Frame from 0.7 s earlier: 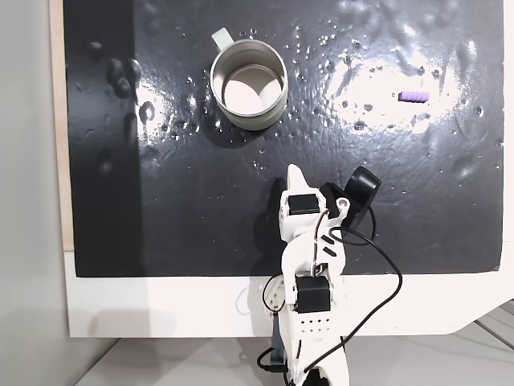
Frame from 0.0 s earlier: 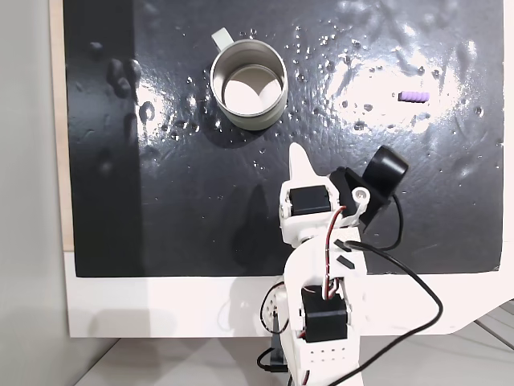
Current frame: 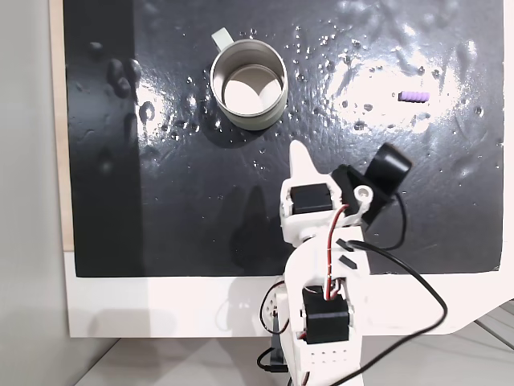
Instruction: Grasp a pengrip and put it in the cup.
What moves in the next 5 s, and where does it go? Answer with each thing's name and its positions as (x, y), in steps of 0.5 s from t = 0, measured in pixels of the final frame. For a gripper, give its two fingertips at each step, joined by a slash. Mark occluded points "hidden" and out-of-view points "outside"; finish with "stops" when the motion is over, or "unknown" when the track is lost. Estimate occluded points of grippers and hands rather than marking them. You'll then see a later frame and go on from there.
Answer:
gripper: (300, 144)/(300, 144) (376, 119)/(376, 116) (422, 109)/(435, 58) (416, 108)/(424, 64) (411, 125)/(416, 89) (410, 123)/(413, 93) (415, 120)/(415, 119) (424, 87)/(424, 85) (338, 78)/(338, 77) (245, 80)/(245, 78) (244, 85)/(223, 29)

